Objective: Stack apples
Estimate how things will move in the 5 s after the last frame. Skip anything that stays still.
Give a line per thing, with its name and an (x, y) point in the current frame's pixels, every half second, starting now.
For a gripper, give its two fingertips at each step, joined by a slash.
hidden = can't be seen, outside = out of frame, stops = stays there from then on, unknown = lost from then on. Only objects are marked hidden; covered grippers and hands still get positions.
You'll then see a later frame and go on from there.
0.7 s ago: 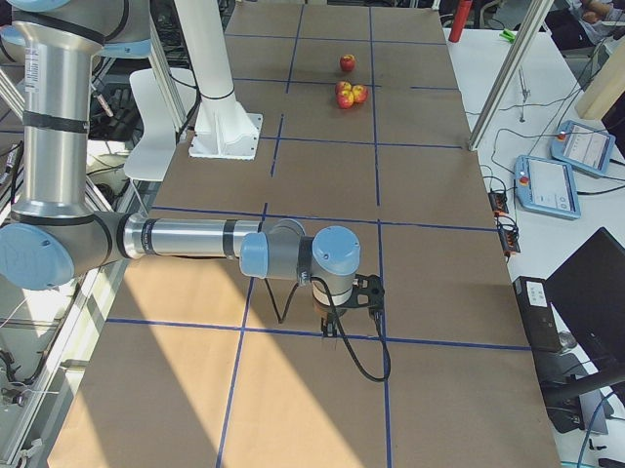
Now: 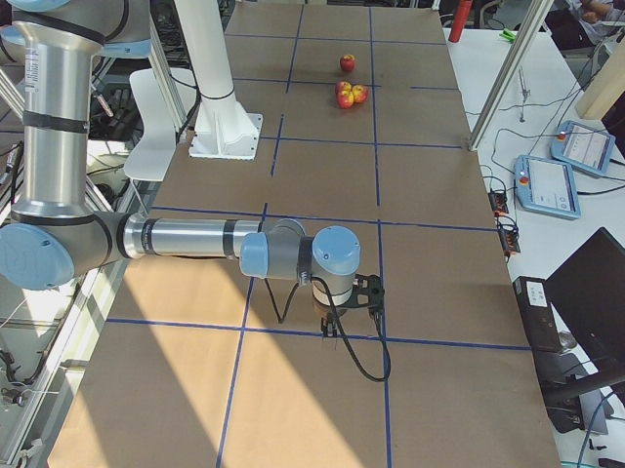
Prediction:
right gripper: outside (353, 15)/(353, 10) (355, 29)/(355, 24) (354, 47)/(354, 41) (349, 61)/(349, 54) (348, 64)/(348, 58) (346, 67)/(346, 61) (346, 66)/(346, 60) (347, 61)/(347, 55) (348, 56)/(348, 50) (350, 71)/(350, 65)

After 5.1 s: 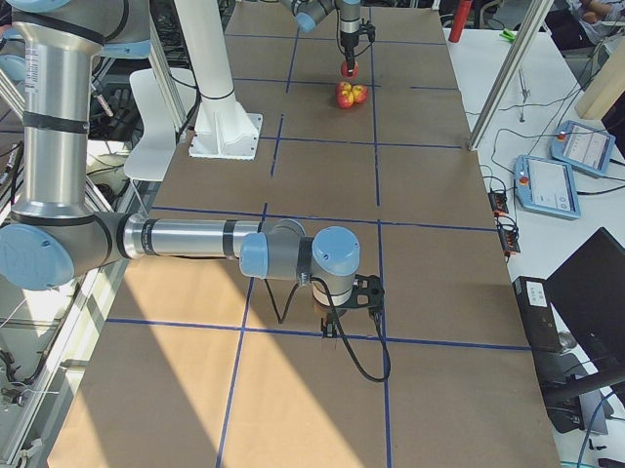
right gripper: (351, 74)/(351, 68) (347, 81)/(347, 75) (347, 84)/(347, 77) (349, 84)/(349, 77) (352, 85)/(352, 78) (353, 85)/(353, 78) (353, 86)/(353, 77) (355, 69)/(355, 62) (358, 45)/(358, 39) (361, 21)/(361, 16) outside

